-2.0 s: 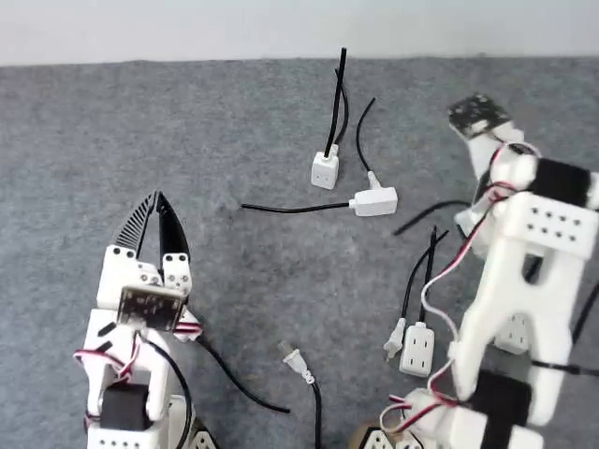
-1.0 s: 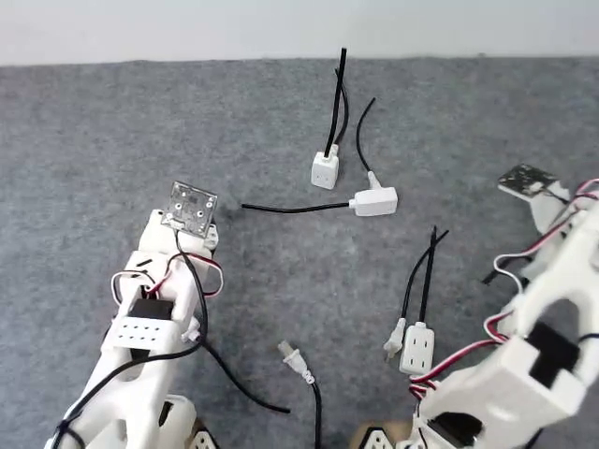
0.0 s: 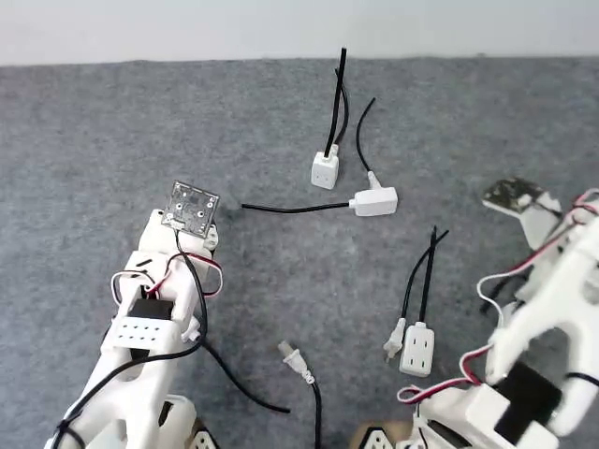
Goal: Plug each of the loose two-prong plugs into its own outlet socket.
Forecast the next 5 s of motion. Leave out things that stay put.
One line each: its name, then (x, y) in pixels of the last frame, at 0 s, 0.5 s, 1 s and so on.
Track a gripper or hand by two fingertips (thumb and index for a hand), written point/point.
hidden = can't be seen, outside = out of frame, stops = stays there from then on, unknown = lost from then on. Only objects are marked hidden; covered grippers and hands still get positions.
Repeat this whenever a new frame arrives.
white two-prong plug with black cord: (535, 281) (535, 304) (522, 329) (519, 326) (463, 301) (419, 289) (415, 289) (415, 290) (442, 295) (488, 304) (533, 312)
left gripper: (192, 211)/(197, 212) (192, 211)/(197, 212) (192, 211)/(197, 212) (192, 211)/(197, 212) (192, 211)/(197, 212) (192, 211)/(197, 212) (190, 205)/(201, 206) (187, 187)/(208, 191) (210, 209)/(231, 219) (251, 257)/(263, 277) (292, 305)/(296, 335)
right gripper: (529, 285)/(543, 276) (529, 308)/(543, 300) (516, 332)/(530, 325) (513, 328)/(527, 321) (456, 304)/(471, 297) (411, 290)/(427, 284) (406, 288)/(422, 282) (406, 289)/(422, 282) (404, 290)/(424, 282) (401, 291)/(426, 281) (398, 293)/(429, 281)
human hand: outside outside outside outside outside outside outside (481, 319)/(477, 307) (493, 320)/(490, 306) (512, 321)/(511, 306) (531, 322)/(533, 305)

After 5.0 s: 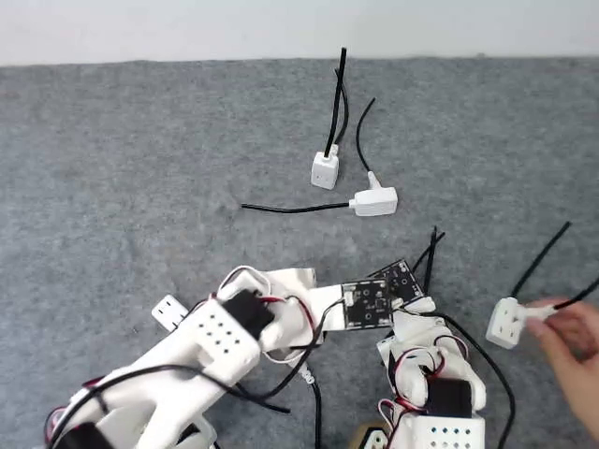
white two-prong plug with black cord: (533, 312) (501, 282) (461, 190) (389, 126) (373, 115) stops
white outlet socket with black cord: (506, 323) (492, 286) (463, 191) (408, 123) (396, 110) stops
left gripper: (292, 305)/(296, 335) (284, 314)/(289, 344) (281, 311)/(288, 341) (280, 311)/(287, 340) (274, 263)/(289, 290) (240, 253)/(264, 277) (199, 256)/(232, 275) (165, 255)/(203, 267) (141, 246)/(179, 250) (127, 241)/(165, 241) (127, 241)/(166, 241)
right gripper: (398, 293)/(429, 281) (398, 293)/(429, 281) (398, 293)/(429, 281) (398, 293)/(429, 281) (398, 293)/(429, 281) (417, 282)/(449, 273) (441, 270)/(474, 262) (445, 268)/(479, 263) (420, 284)/(453, 280) (399, 305)/(431, 301) (386, 332)/(416, 328)
human hand: (531, 322)/(533, 305) (510, 311)/(515, 281) (501, 268)/(508, 209) outside outside outside outside outside outside outside outside

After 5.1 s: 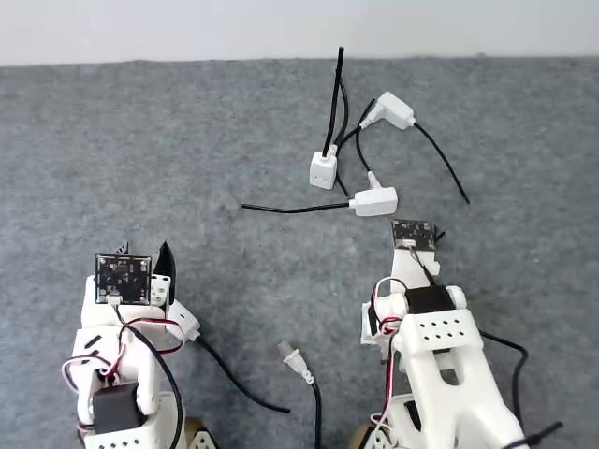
white two-prong plug with black cord: (392, 340) (392, 340) (392, 340) (391, 345) (391, 345) (391, 330) (393, 253) (380, 199) (378, 191) (387, 185) (394, 184)
white outlet socket with black cord: (417, 350) (417, 350) (417, 350) (426, 352) (430, 353) (431, 354) (431, 354) (431, 354) (431, 354) hidden hidden
white socket with inserted plug: (324, 168) (324, 168) (324, 168) (324, 168) (324, 168) (324, 168) (324, 168) (324, 168) (324, 166) (327, 161) (332, 156)
white socket with inserted plug: (373, 199) (373, 199) (373, 199) (373, 199) (373, 199) (373, 199) (373, 199) (373, 199) (379, 187) (384, 185) (385, 195)
right gripper: (383, 338)/(413, 334) (382, 339)/(410, 336) (382, 340)/(409, 338) (386, 340)/(410, 341) (382, 342)/(402, 340) (383, 329)/(398, 324) (384, 255)/(398, 245) (371, 201)/(385, 192) (371, 194)/(384, 185) (380, 189)/(393, 180) (387, 187)/(400, 178)

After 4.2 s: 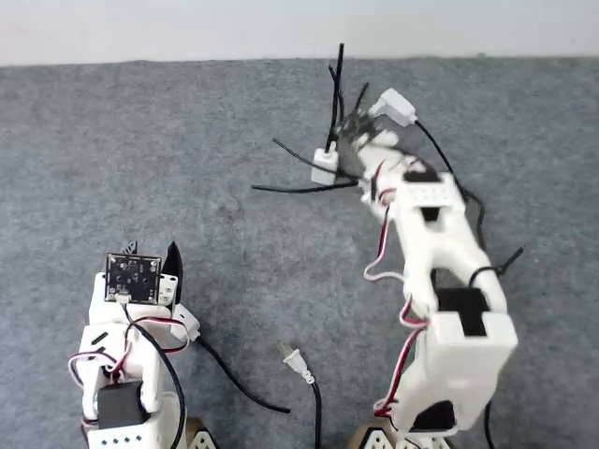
white two-prong plug with black cord: (383, 186) (390, 185) (397, 183) (398, 189) (373, 224) (348, 260) (343, 278) (368, 272) (393, 266) (397, 263) (387, 265)
white socket with inserted plug: (325, 165) (329, 159) (333, 154) (338, 150) (341, 152) (345, 153) stops
white socket with inserted plug: (383, 180) (384, 189) (386, 198) (388, 207) (388, 214) (388, 220) stops
right gripper: (376, 190)/(388, 181) (383, 188)/(395, 179) (390, 187)/(402, 177) (391, 192)/(403, 183) (366, 229)/(377, 217) (341, 265)/(351, 252) (335, 284)/(346, 270) (359, 275)/(372, 264) (383, 267)/(398, 258) (386, 263)/(402, 255) (376, 265)/(392, 256)

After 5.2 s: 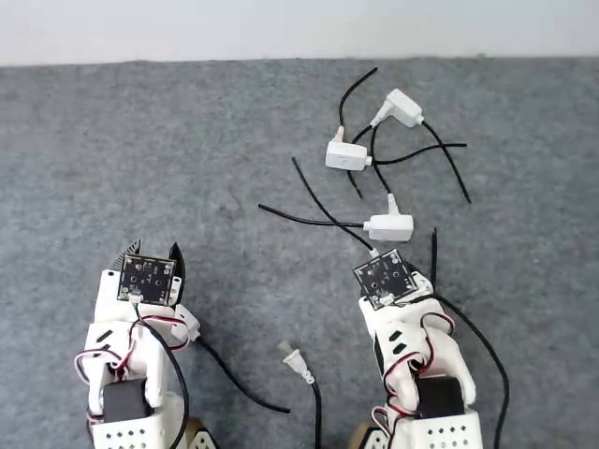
white two-prong plug with black cord: (383, 266) (382, 265) (382, 265) (382, 265) (381, 265) (381, 257) (403, 223) (417, 224) (373, 235) (356, 229) (321, 246)
left gripper: (140, 239)/(176, 242) (140, 239)/(176, 242) (140, 239)/(176, 242) (140, 239)/(176, 242) (140, 239)/(176, 242) (140, 239)/(176, 242) (139, 235)/(175, 237) (152, 217)/(191, 221) (230, 216)/(271, 235) (244, 226)/(285, 253) (266, 241)/(302, 278)
right gripper: (373, 266)/(388, 256) (372, 265)/(388, 256) (372, 265)/(388, 256) (371, 265)/(387, 255) (371, 265)/(387, 255) (370, 253)/(388, 246) (388, 214)/(407, 205) (399, 213)/(420, 200) (353, 227)/(376, 211) (335, 218)/(363, 210) (301, 241)/(324, 230)

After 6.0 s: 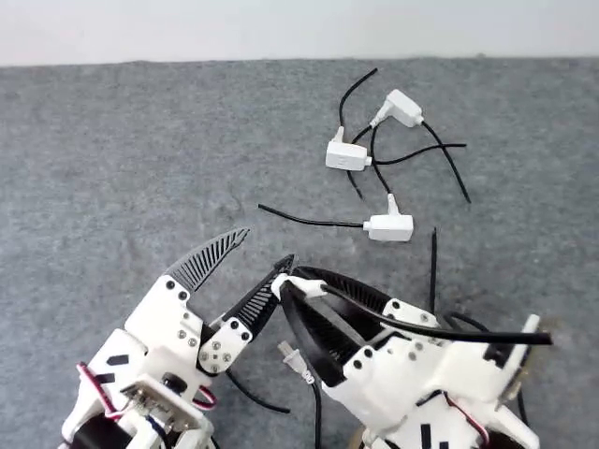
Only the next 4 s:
white two-prong plug with black cord: (296, 286) (296, 292) (297, 299) (315, 260) (273, 243) (210, 290) (183, 310) (179, 314) (175, 318)
left gripper: (250, 228)/(294, 254) (235, 220)/(281, 243) (215, 214)/(265, 229) (190, 193)/(240, 199) (92, 165)/(142, 164) (1, 211)/(39, 195) (0, 262)/(3, 234) outside outside
right gripper: (283, 283)/(295, 268) (282, 291)/(295, 276) (283, 297)/(296, 283) (303, 257)/(317, 246) (259, 242)/(277, 230) (202, 297)/(212, 283) (178, 317)/(182, 301) (177, 321)/(177, 305) (177, 326)/(172, 310)

